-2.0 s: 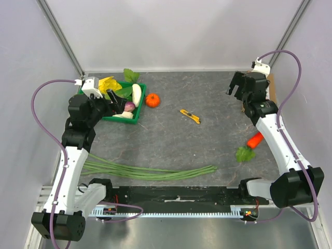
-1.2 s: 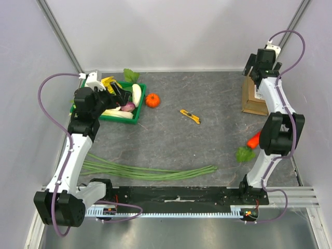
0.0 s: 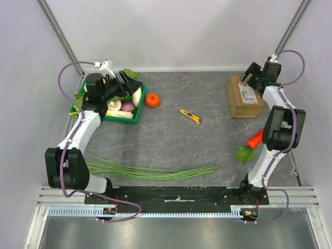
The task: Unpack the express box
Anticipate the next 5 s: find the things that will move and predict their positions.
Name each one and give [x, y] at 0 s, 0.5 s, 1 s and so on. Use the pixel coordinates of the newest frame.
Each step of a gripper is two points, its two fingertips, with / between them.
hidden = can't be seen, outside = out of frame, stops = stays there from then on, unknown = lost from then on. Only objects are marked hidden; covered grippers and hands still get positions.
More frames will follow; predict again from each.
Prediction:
brown cardboard box: [245, 96] [227, 111] [223, 115] [200, 131] [193, 136] [192, 136] [184, 130] [184, 128] [183, 128] [183, 128] [189, 130]
yellow utility knife: [190, 116] [190, 116] [190, 116] [179, 121] hidden hidden [176, 117] hidden hidden hidden hidden
robot's left gripper: [132, 85]/[142, 83] [131, 91]/[141, 87] [155, 99]/[163, 99] [166, 111]/[174, 110] [169, 124]/[177, 122] [176, 129]/[182, 128] [179, 114]/[186, 113] [175, 112]/[183, 111] [170, 108]/[179, 107] [169, 121]/[175, 120] [174, 119]/[178, 119]
robot's right gripper: [240, 78]/[252, 86] [216, 93]/[229, 100] [224, 95]/[239, 101] [204, 116]/[217, 121] [195, 122]/[211, 127] [212, 125]/[226, 132] [200, 133]/[213, 135] [202, 129]/[216, 132] [201, 125]/[214, 128] [197, 127]/[201, 128] [200, 129]/[202, 130]

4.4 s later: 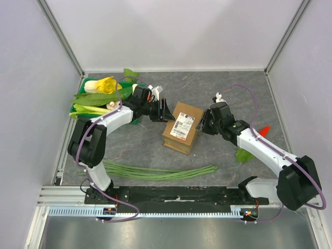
brown cardboard box: [183, 128] [188, 130] [194, 133] [200, 135] [200, 135] [200, 135] [198, 133] stops
yellow utility knife: hidden hidden hidden [173, 116] [173, 116] [173, 116] [173, 116] [173, 116] [173, 116] [171, 117] [163, 126]
robot's left gripper: [168, 121]/[175, 120] [174, 119]/[178, 119] [188, 126]/[191, 126] [187, 116]/[192, 117] [171, 114]/[180, 114] [165, 120]/[174, 119] [163, 119]/[172, 117] [166, 117]/[175, 116] [168, 116]/[177, 118] [172, 115]/[174, 115] [163, 125]/[165, 126]
robot's right gripper: [197, 127]/[201, 128] [199, 129]/[202, 130] [211, 143]/[214, 144] [214, 141]/[221, 144] [219, 121]/[234, 126] [208, 124]/[222, 128] [199, 117]/[211, 119] [201, 101]/[215, 103] [206, 103]/[220, 106] [210, 105]/[225, 108] [207, 107]/[222, 110]

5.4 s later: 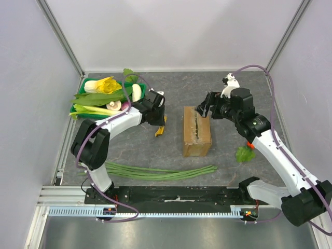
yellow utility knife: [161, 127] [163, 111] [167, 103] [169, 104] [169, 103] [169, 102] [169, 105] [166, 111] [166, 111] [168, 103] [164, 75]
robot's left gripper: [161, 124]/[164, 124] [163, 107]/[165, 106] [166, 101]/[168, 100] [168, 101]/[170, 99] [164, 99]/[172, 95] [158, 90]/[164, 91] [159, 90]/[159, 91] [162, 94]/[162, 94] [160, 98]/[160, 98] [159, 89]/[159, 89] [148, 66]/[148, 66]
robot's right gripper: [196, 108]/[209, 108] [175, 120]/[187, 116] [166, 116]/[178, 113] [161, 110]/[165, 110] [163, 110]/[164, 110] [169, 102]/[170, 102] [168, 114]/[168, 114] [166, 121]/[166, 121] [166, 121]/[166, 121] [167, 112]/[172, 105] [170, 83]/[174, 79]

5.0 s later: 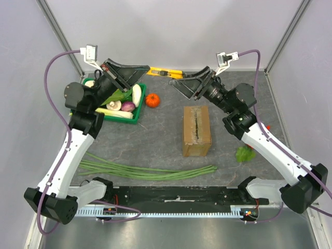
brown cardboard box: [197, 131] [197, 131] [197, 131] [197, 131] [197, 131] [197, 131] [197, 130] [197, 130] [197, 129] [197, 127] [198, 124]
yellow utility knife: [163, 73] [165, 71] [163, 70] [163, 69] [179, 80] [200, 95] [208, 106] [202, 109] hidden hidden hidden
robot's left gripper: [149, 66]/[149, 66] [153, 66]/[153, 66] [150, 67]/[150, 67] [150, 67]/[150, 67] [151, 76]/[159, 76] [167, 110]/[177, 107] [178, 124]/[187, 122] [183, 123]/[188, 119] [184, 122]/[189, 118] [184, 122]/[189, 118] [185, 118]/[190, 113]
robot's right gripper: [170, 81]/[173, 77] [166, 70]/[166, 68] [162, 67]/[163, 66] [161, 68]/[161, 68] [178, 71]/[179, 71] [210, 89]/[212, 89] [208, 105]/[209, 105] [201, 107]/[203, 107] [200, 108]/[202, 108] [198, 108]/[200, 108] [194, 103]/[196, 103]

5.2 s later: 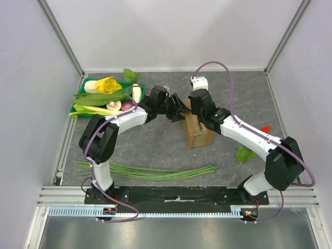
brown cardboard box: [198, 123] [197, 126] [196, 129] [194, 130] [195, 128] [195, 126] [195, 123] [195, 120] stops
robot's left gripper: [185, 118]/[191, 112] [183, 112]/[189, 106] [185, 113]/[191, 109] [186, 113]/[192, 108] [183, 113]/[191, 107] [179, 125]/[188, 119] [184, 127]/[190, 122] [185, 124]/[188, 121] [185, 123]/[188, 121] stops
robot's right gripper: [194, 103]/[196, 103] [194, 107]/[196, 107] [197, 110]/[199, 110] [197, 115]/[198, 115] [202, 110]/[203, 110] [205, 111]/[207, 111] [201, 104]/[203, 104] [198, 102]/[199, 101] [194, 102]/[195, 102] [194, 104]/[196, 103] [194, 107]/[196, 107]

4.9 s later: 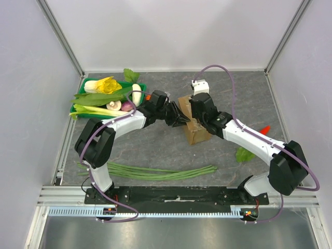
brown cardboard box: [195, 119] [197, 117] [198, 117] [198, 117] [197, 116] [197, 115] [195, 114] [185, 113] [181, 113] stops
yellow utility knife: hidden hidden hidden hidden hidden hidden hidden [196, 124] [194, 124] [189, 115] hidden
robot's left gripper: [187, 123]/[189, 120] [190, 121]/[190, 121] [188, 119]/[188, 119] [188, 119]/[188, 119] [188, 119]/[189, 118] [187, 115]/[194, 111] [183, 123]/[190, 120] [161, 112]/[168, 109] [160, 118]/[167, 115] [159, 116]/[164, 113] [162, 116]/[166, 114]
robot's right gripper: [194, 106]/[196, 106] [197, 112]/[199, 111] [200, 116]/[201, 116] [201, 118]/[202, 117] [203, 119]/[205, 119] [221, 113]/[223, 113] [211, 117]/[212, 117] [195, 123]/[197, 123] [190, 122]/[192, 122] [189, 110]/[190, 110] [173, 109]/[174, 109]

